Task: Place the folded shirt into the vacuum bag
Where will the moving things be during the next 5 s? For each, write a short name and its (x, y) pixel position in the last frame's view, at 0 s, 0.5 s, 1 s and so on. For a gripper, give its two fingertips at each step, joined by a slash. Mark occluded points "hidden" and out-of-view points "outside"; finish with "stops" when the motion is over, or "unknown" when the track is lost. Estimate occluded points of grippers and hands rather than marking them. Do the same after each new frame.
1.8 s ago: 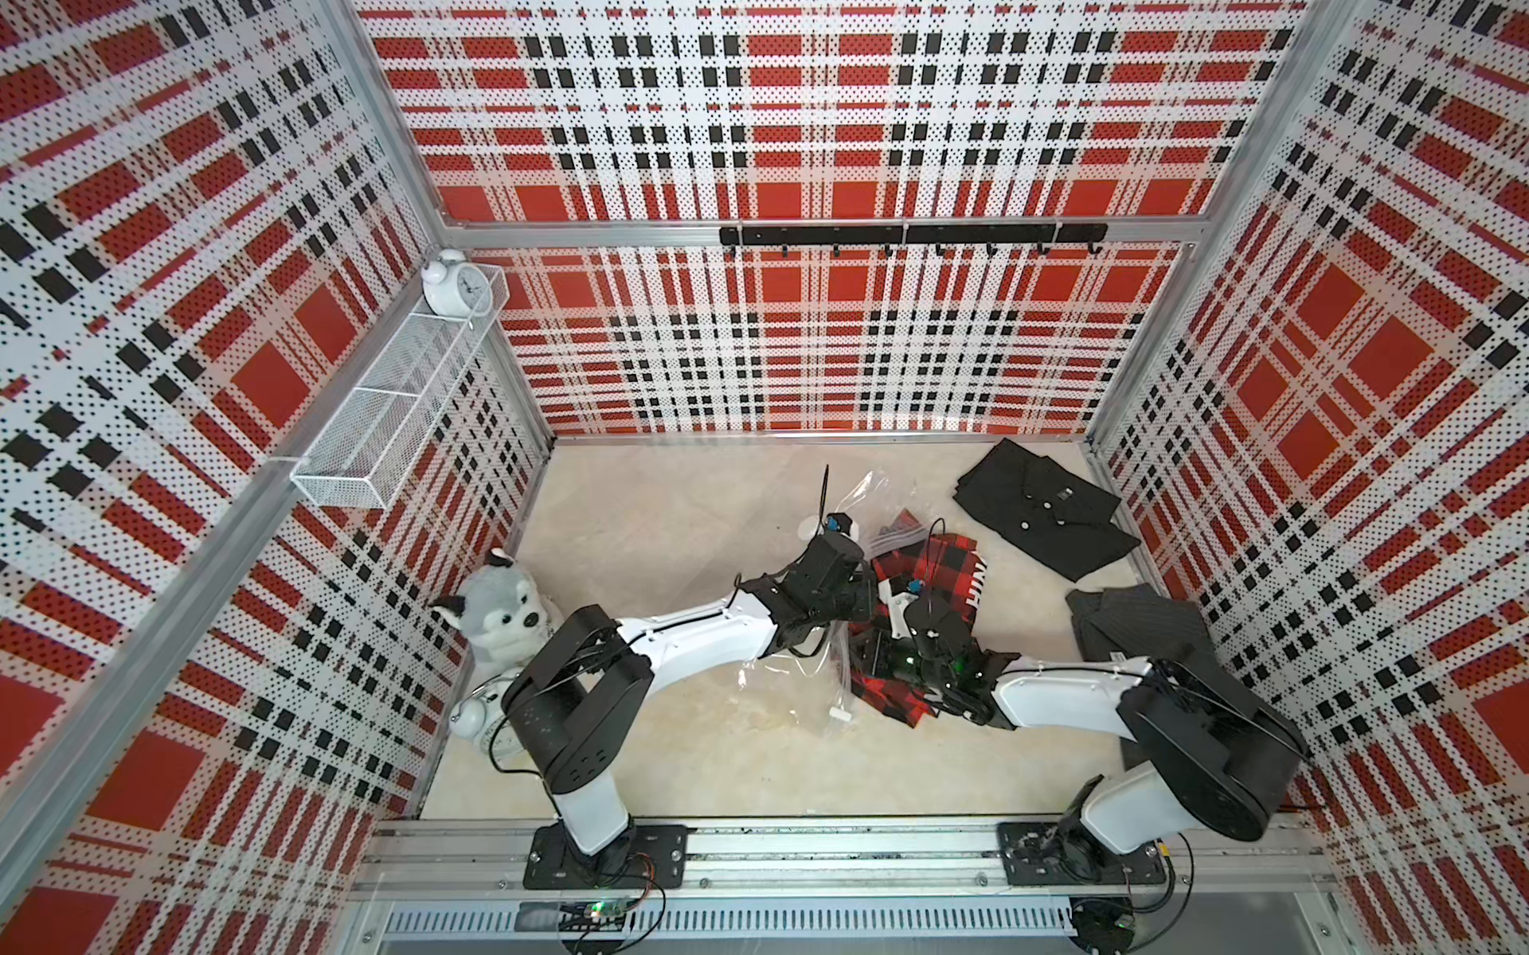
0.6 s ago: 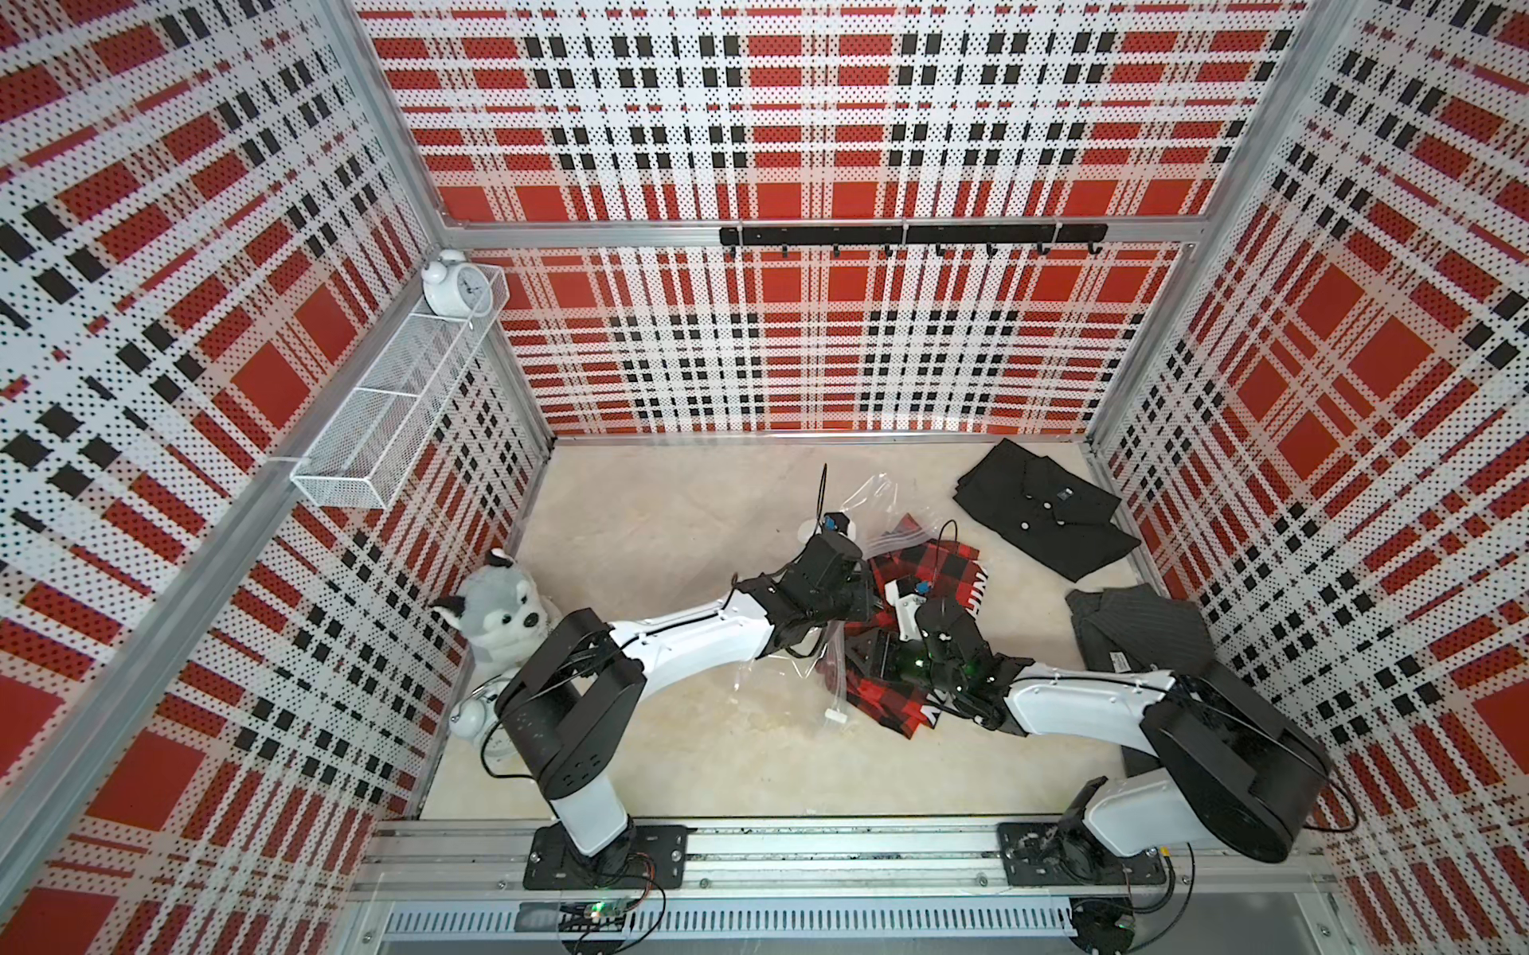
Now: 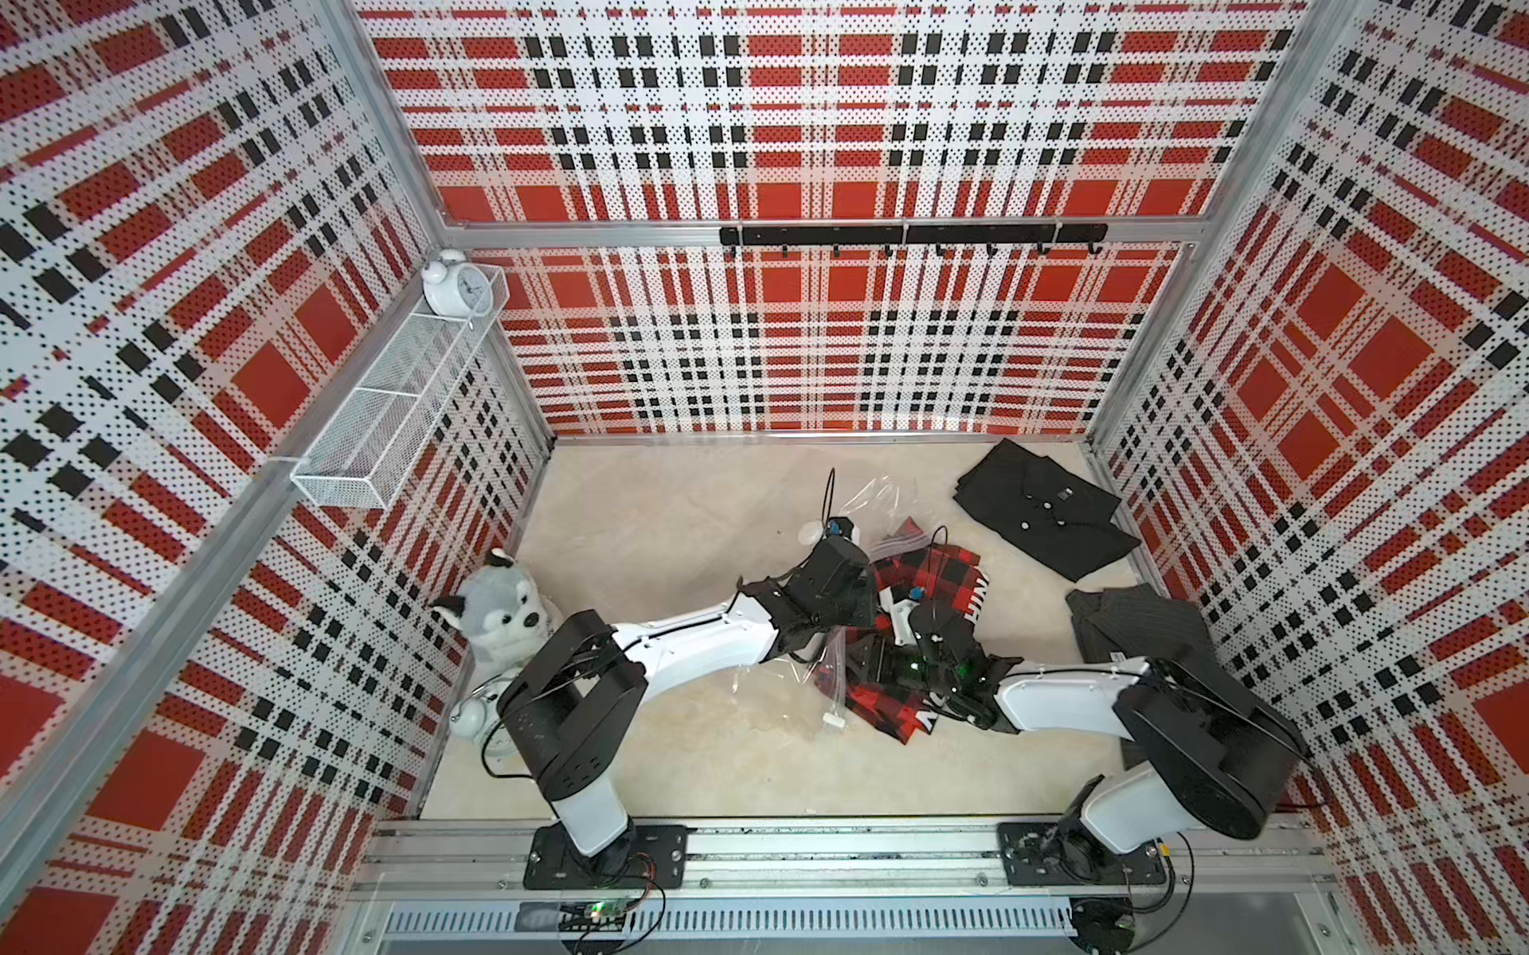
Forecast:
robot's left gripper: (867, 595)/(869, 595) (881, 590)/(882, 590) (880, 602)/(882, 602) (880, 615)/(882, 615) (883, 614)/(885, 614) (881, 602)/(883, 602) (892, 606)/(893, 606) (910, 609)/(912, 610) (894, 604)/(896, 604) stops
robot's right gripper: (841, 654)/(855, 658) (904, 656)/(946, 671) (920, 692)/(954, 711) (906, 698)/(911, 701) (887, 680)/(891, 682) (888, 664)/(892, 666) (904, 668)/(909, 670) (875, 674)/(879, 676) (895, 658)/(929, 675) (984, 631)/(1023, 662) (971, 613)/(1000, 638)

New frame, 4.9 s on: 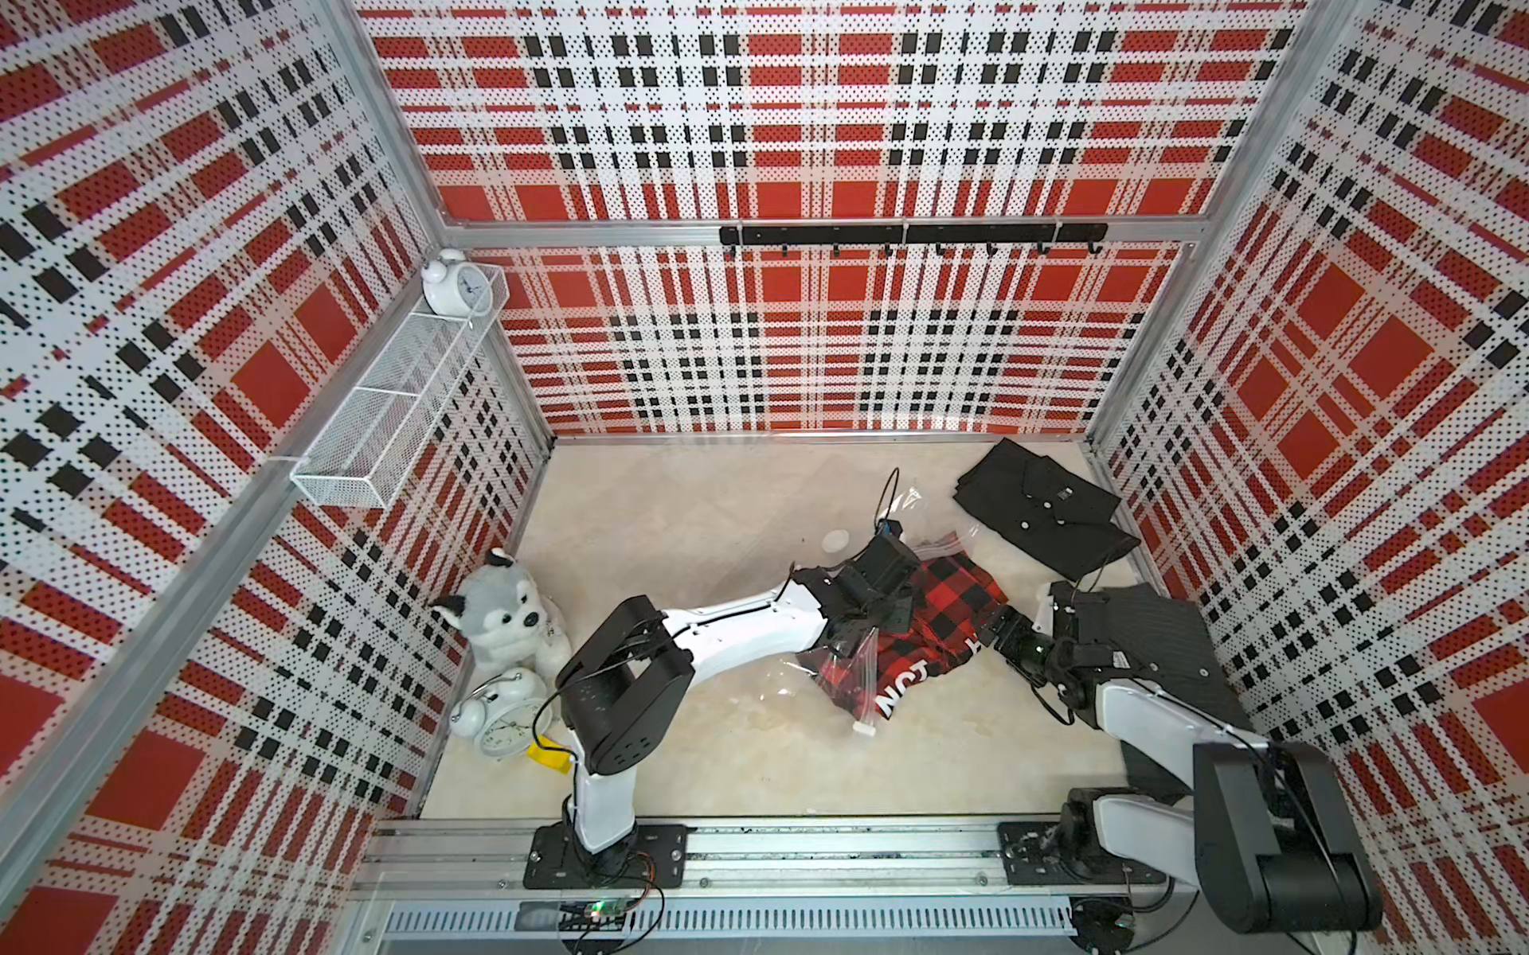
red plaid folded shirt: (910, 628) (901, 628) (892, 629) (889, 632) (890, 634) (891, 637) (890, 632) (890, 626) (887, 620) (877, 616) (877, 611)
clear plastic vacuum bag: (786, 592) (788, 590) (790, 590) (792, 590) (794, 591) (795, 592) (799, 591) (804, 590) (808, 590) stops
robot's left gripper: (897, 600)/(898, 601) (902, 598)/(904, 599) (905, 599)/(906, 599) (901, 597)/(904, 598) (879, 586)/(913, 596) (898, 576)/(926, 587) (916, 573)/(921, 575) (925, 569)/(927, 570) (938, 565)/(940, 565) (938, 572)/(940, 573) (925, 553)/(927, 553)
robot's right gripper: (974, 619)/(1006, 647) (972, 612)/(976, 615) (945, 581)/(948, 582) (933, 604)/(937, 605) (948, 612)/(959, 616) (958, 602)/(995, 623) (958, 594)/(963, 597) (941, 569)/(944, 570) (951, 565)/(954, 567) (932, 559)/(937, 564) (938, 594)/(966, 616)

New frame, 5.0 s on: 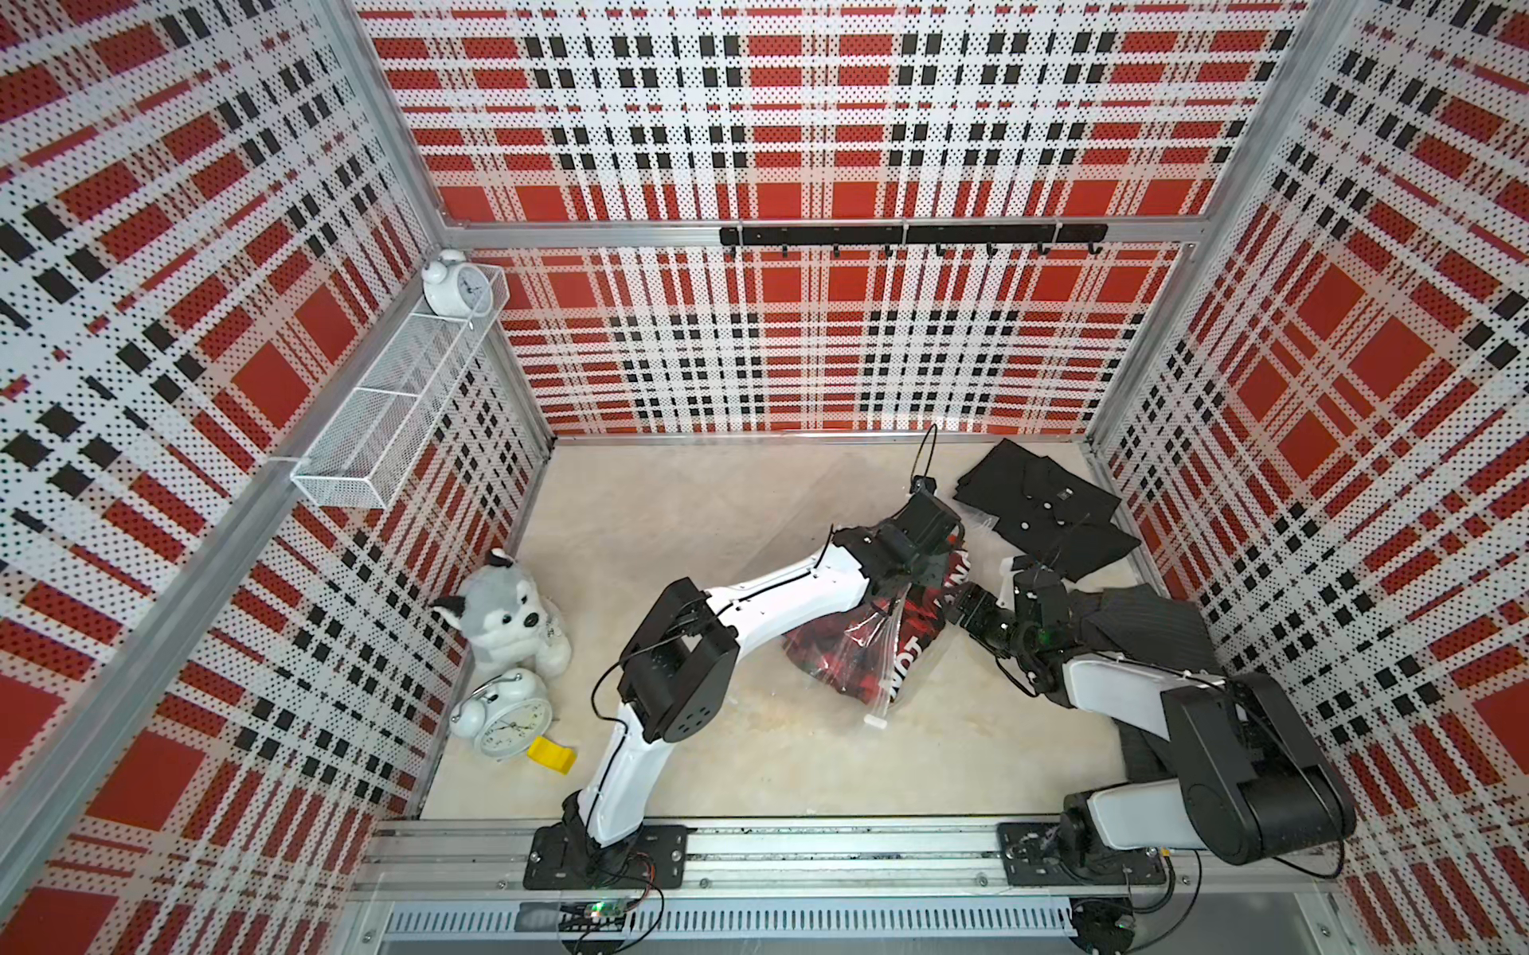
red plaid folded shirt: (877, 611) (867, 601) (857, 591) (845, 579) (832, 564) (820, 550) (805, 537) (800, 530) (807, 530) (803, 525) (805, 513)
clear plastic vacuum bag: (817, 585) (823, 585) (829, 585) (835, 585) (841, 586) (847, 587) (853, 587) stops
robot's left gripper: (925, 553)/(926, 553) (929, 555)/(931, 556) (939, 559)/(941, 560) (945, 557)/(947, 557) (959, 550)/(961, 550) (946, 555)/(948, 556) (968, 562)/(970, 563) (968, 579)/(970, 580) (954, 565)/(956, 565) (969, 578)/(971, 579) (974, 595)/(976, 596)
robot's right gripper: (938, 594)/(966, 616) (914, 631)/(929, 643) (894, 622)/(897, 624) (862, 600)/(864, 602) (842, 582)/(843, 584) (847, 588)/(848, 590) (830, 566)/(832, 568) (822, 545)/(824, 548) (837, 560)/(838, 562) (830, 532)/(830, 535) (830, 517)/(830, 521)

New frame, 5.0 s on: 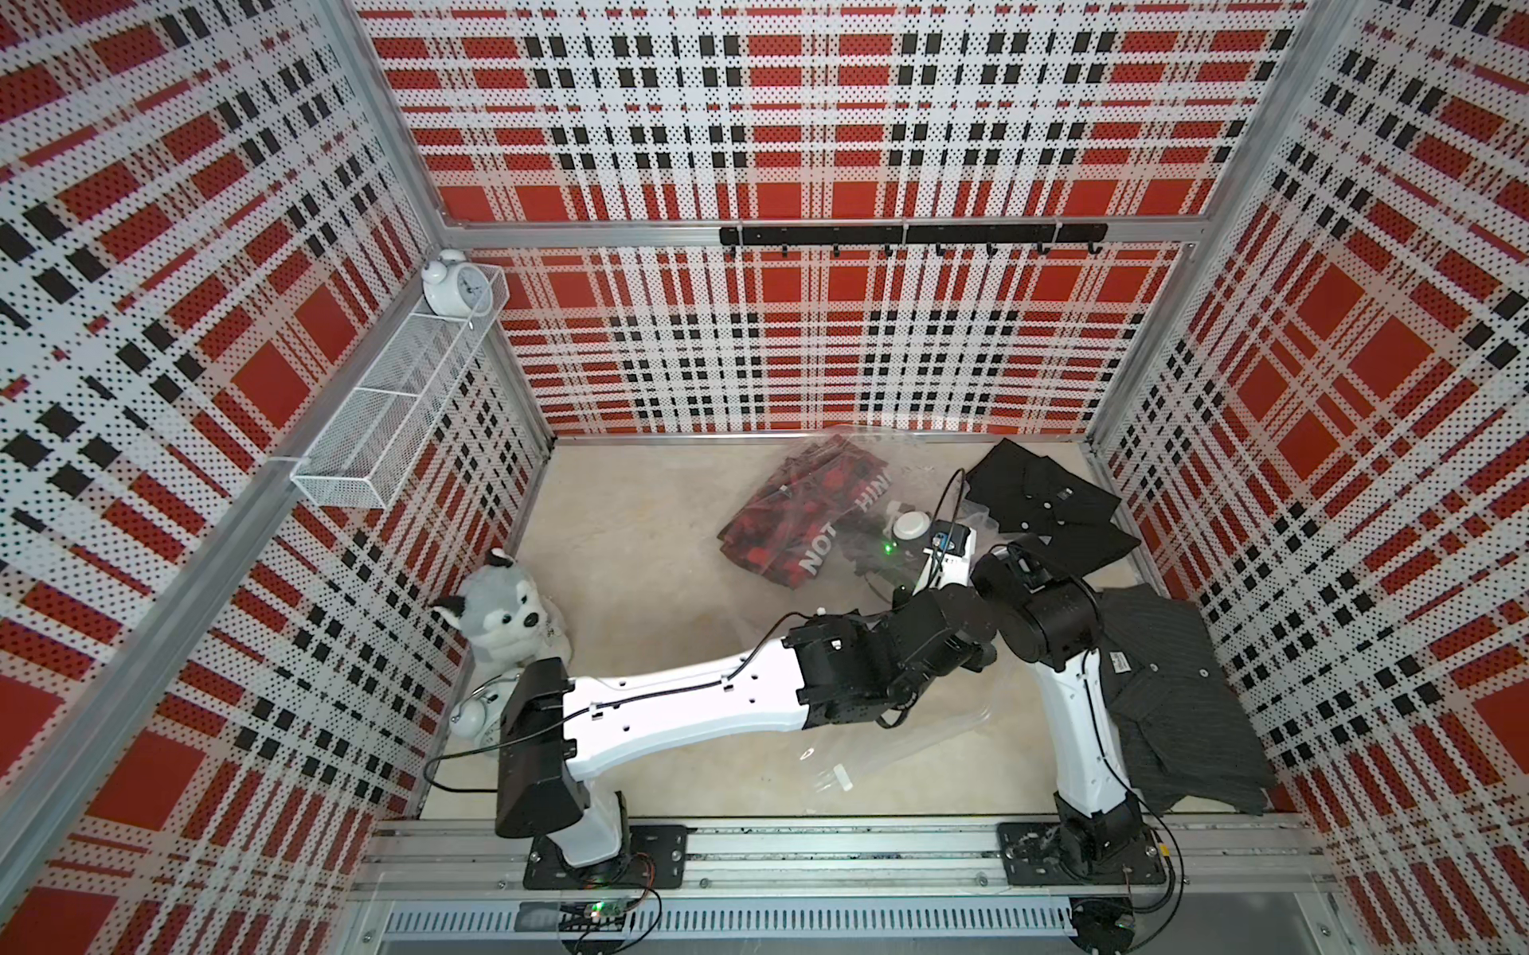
clear plastic vacuum bag: (860, 594) (860, 594) (862, 586) (866, 577) (862, 574) (856, 571) (855, 571) (863, 571) (869, 567) (868, 562) (855, 542)
robot's left gripper: (974, 595)/(976, 596) (969, 591)/(971, 592) (952, 581)/(955, 581) (936, 517)/(938, 517) (971, 542)/(973, 542) (992, 545)/(995, 545) (985, 551)/(987, 552) (935, 525)/(938, 525) (949, 529)/(951, 530) (939, 515)/(941, 515) (875, 482)/(877, 482)
robot's right gripper: (830, 517)/(830, 521) (836, 534)/(836, 539) (827, 527)/(829, 540) (821, 558)/(829, 574) (805, 547)/(806, 548) (790, 537)/(790, 539) (791, 537)/(792, 547) (841, 581)/(846, 603) (878, 597)/(897, 622) (916, 613)/(949, 633) (920, 599)/(950, 610)

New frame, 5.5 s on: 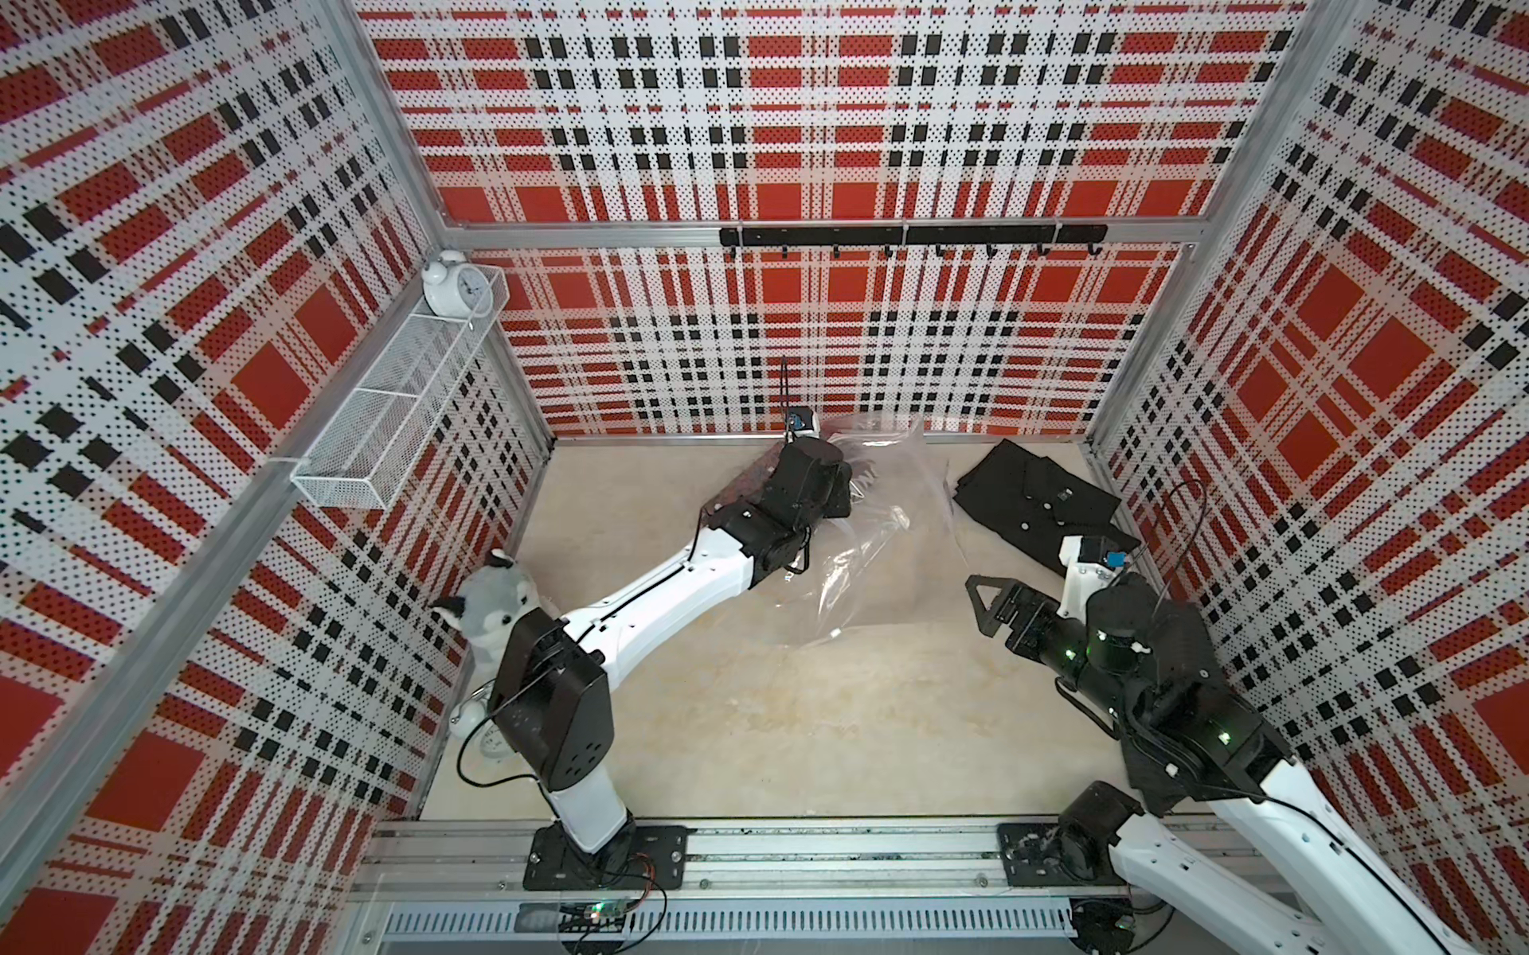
red plaid folded shirt: (779, 497) (776, 497) (764, 494) (686, 561) (683, 668) (674, 645) (665, 622) (657, 604) stops
clear plastic vacuum bag: (836, 528) (839, 530) (836, 470) (760, 466) (769, 525) (772, 536) (774, 547) (779, 559) (785, 571) stops
robot's left gripper: (824, 471)/(826, 471) (819, 475)/(821, 475) (769, 378)/(771, 377) (689, 289)/(691, 288) (748, 317)/(751, 317) (780, 304)/(782, 305) (820, 337)/(822, 337) (893, 439)/(895, 440) (954, 506)/(955, 507) stops
robot's right gripper: (968, 579)/(1016, 601) (945, 596)/(955, 600) (934, 494)/(936, 495) (892, 425)/(893, 426) (897, 459)/(898, 460) (899, 476)/(901, 477) (915, 509)/(916, 510) (961, 561)/(984, 580) (1002, 562)/(1033, 582) (924, 631)/(947, 637) (954, 626)/(955, 627)

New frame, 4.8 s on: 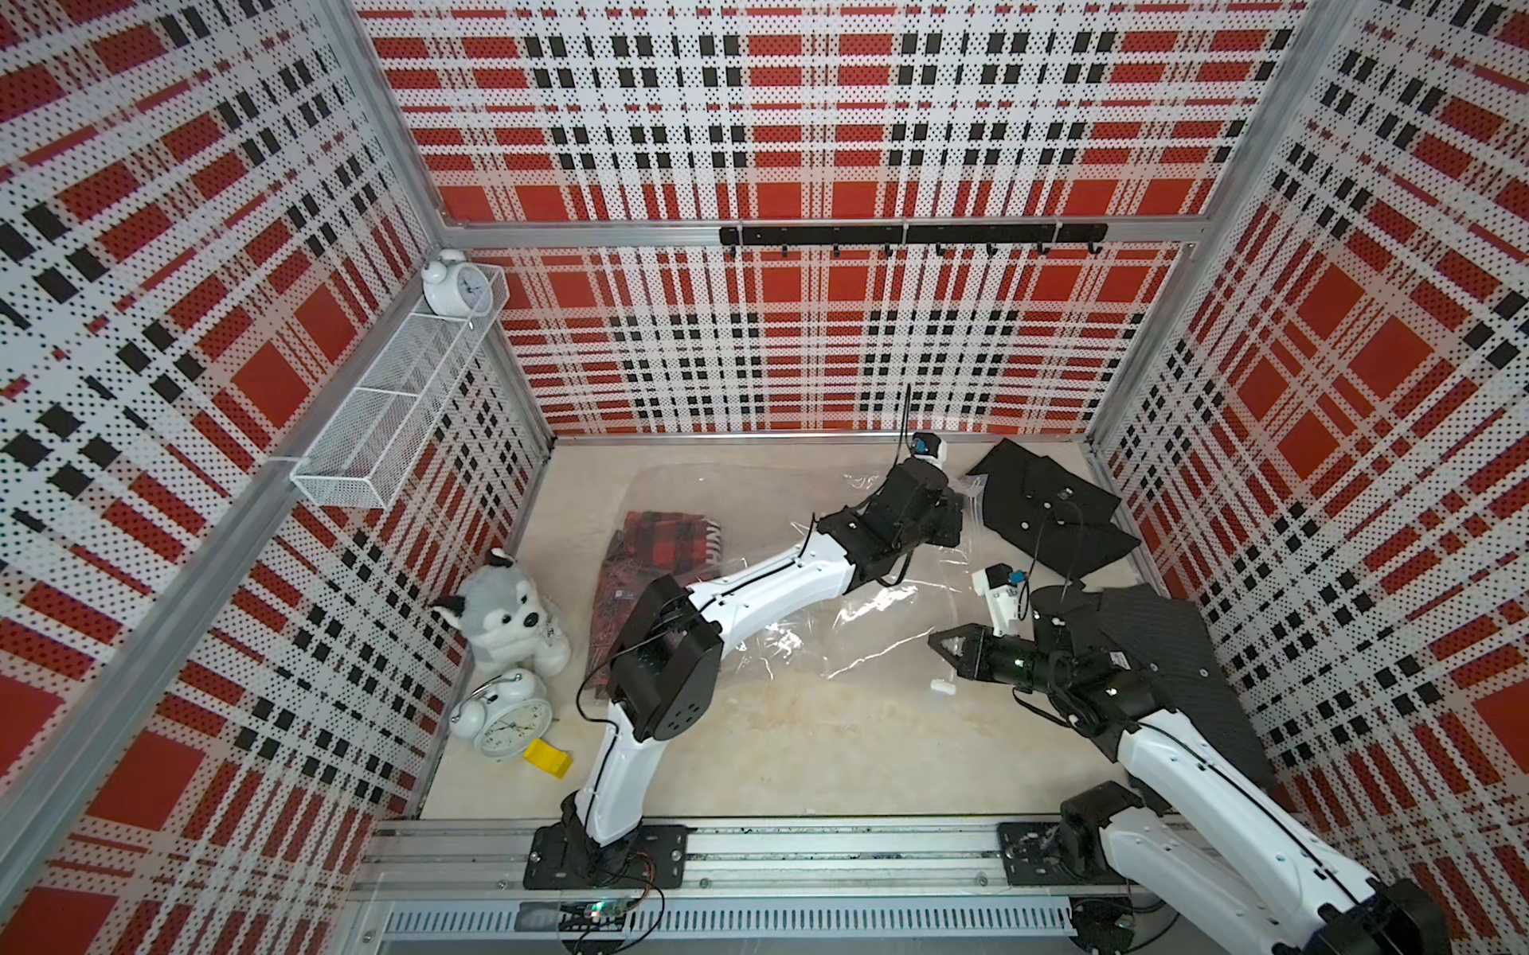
robot's left gripper: (951, 503)/(953, 503) (944, 500)/(946, 501) (911, 545)/(912, 545) (857, 511)/(859, 511) (909, 501)/(911, 502) (914, 512)/(915, 513) (916, 529)/(918, 529) (921, 535)/(923, 536) (919, 539)/(920, 539) (915, 525)/(916, 526) (917, 521)/(919, 521)
robot's right gripper: (929, 640)/(931, 641) (963, 624)/(965, 624) (947, 649)/(949, 650) (930, 619)/(965, 629) (973, 543)/(1017, 557) (969, 503)/(1009, 507) (959, 498)/(997, 494) (954, 502)/(987, 497) (964, 503)/(968, 503) (963, 519)/(965, 519) (972, 519)/(974, 519)

